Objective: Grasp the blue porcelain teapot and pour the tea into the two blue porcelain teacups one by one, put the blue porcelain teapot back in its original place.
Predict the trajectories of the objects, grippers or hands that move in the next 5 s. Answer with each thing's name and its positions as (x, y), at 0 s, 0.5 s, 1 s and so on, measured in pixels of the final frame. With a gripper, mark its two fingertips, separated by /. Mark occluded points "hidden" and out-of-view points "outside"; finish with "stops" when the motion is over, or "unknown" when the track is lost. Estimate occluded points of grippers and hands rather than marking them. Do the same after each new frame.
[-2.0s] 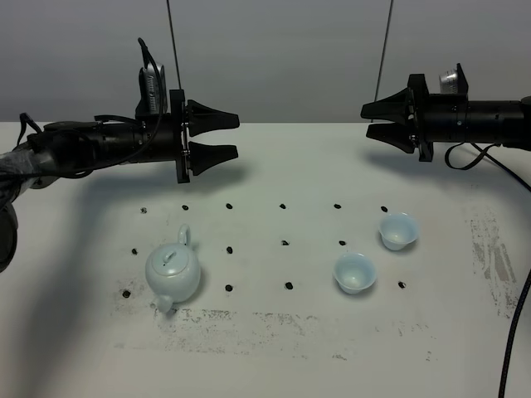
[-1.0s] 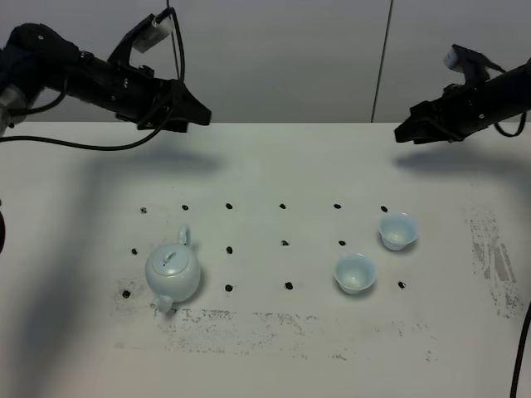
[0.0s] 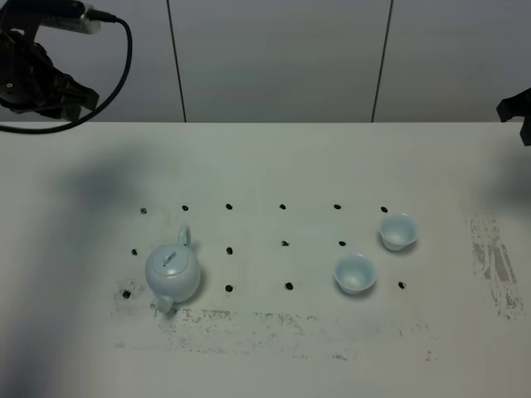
left gripper: (76, 117)/(96, 102) (64, 138)/(88, 148) (76, 138)/(100, 162) (113, 135)/(128, 164) (130, 133)/(144, 163) (143, 133)/(156, 164) (178, 149)/(190, 179) (205, 179)/(217, 204) (200, 198)/(212, 220) (190, 209)/(200, 231) (168, 211)/(180, 232)
right gripper: (499, 113)/(524, 142) (514, 126)/(529, 153) outside outside outside outside outside outside outside outside outside

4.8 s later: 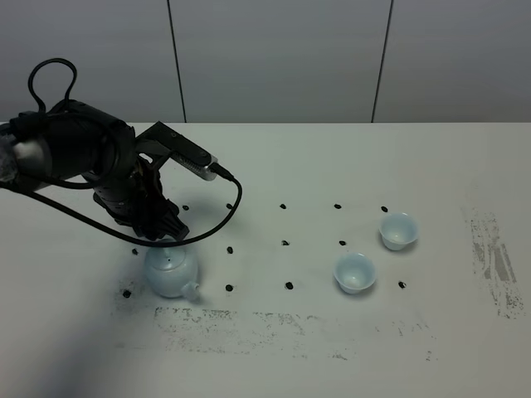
left gripper: (175, 212)/(185, 235) (161, 209)/(175, 229) (147, 206)/(165, 222) (135, 212)/(153, 228) (125, 229)/(140, 248) (115, 246)/(126, 269) (118, 258)/(128, 277) (129, 266)/(138, 280) (137, 273)/(146, 281) (139, 271)/(146, 278) (141, 270)/(147, 276)

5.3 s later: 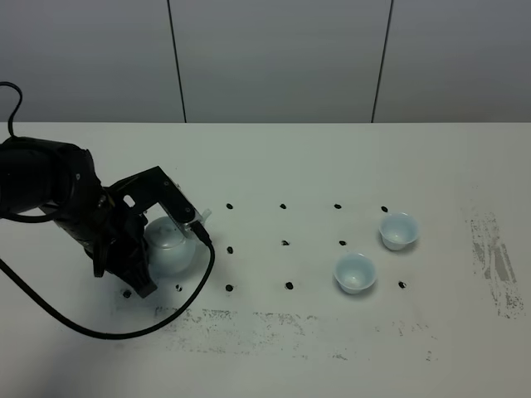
pale blue porcelain teapot: (169, 245) (236, 179) (339, 153) (349, 170) (351, 169) (353, 168) (360, 172) (367, 175) (370, 175) (368, 173) (366, 171)
left gripper: (142, 255)/(148, 261) (207, 185)/(213, 191) (310, 153)/(315, 160) (318, 161)/(320, 168) (322, 155)/(322, 163) (327, 150)/(325, 158) (340, 151)/(336, 158) (352, 151)/(347, 158) (358, 150)/(352, 156) (357, 148)/(351, 153) (357, 147)/(350, 152)

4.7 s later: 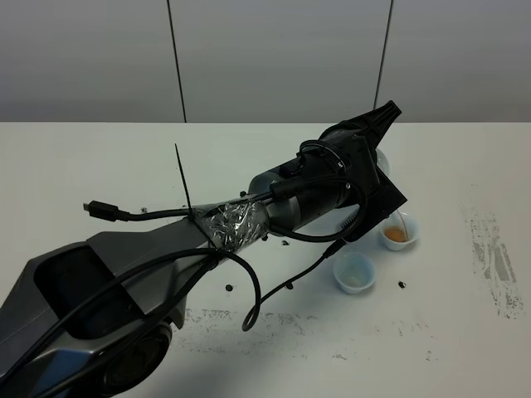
pale blue porcelain teapot: (367, 172) (366, 171) (366, 173) (365, 176) (365, 178) (350, 185) (340, 193) (338, 200) (335, 206) (329, 209) (321, 211)
left gripper: (357, 148)/(350, 153) (357, 147)/(350, 152) (357, 149)/(350, 154) (356, 152)/(350, 157) (356, 154)/(349, 159) (331, 162)/(327, 168) (316, 178)/(315, 185) (313, 192)/(315, 198) (309, 206)/(315, 212) (304, 204)/(308, 211) (299, 199)/(299, 206)

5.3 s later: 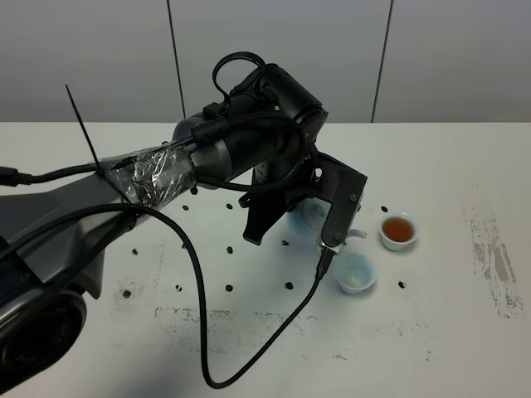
left gripper: (295, 195)/(293, 202) (299, 190)/(294, 197) (306, 191)/(300, 196) (311, 188)/(304, 193) (313, 187)/(306, 192) (316, 187)/(309, 192) (318, 186)/(310, 190) (318, 186)/(310, 190) (316, 185)/(309, 189) (308, 185)/(302, 190) (301, 184)/(295, 190)

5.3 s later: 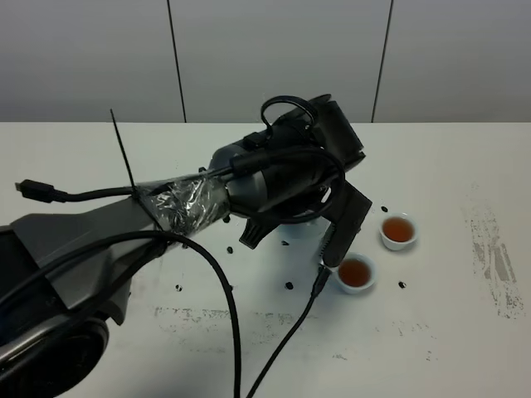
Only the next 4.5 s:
pale blue porcelain teapot: (312, 204) (304, 189) (297, 233) (293, 263) (293, 240) (256, 237) (206, 257) (182, 261) (181, 265) (181, 266)
left gripper: (296, 184)/(291, 191) (276, 182)/(279, 189) (268, 236)/(274, 242) (266, 267)/(272, 273) (265, 246)/(271, 252) (232, 251)/(239, 256) (187, 274)/(194, 277) (166, 279)/(173, 282) (166, 283)/(174, 286) (166, 285)/(174, 289)

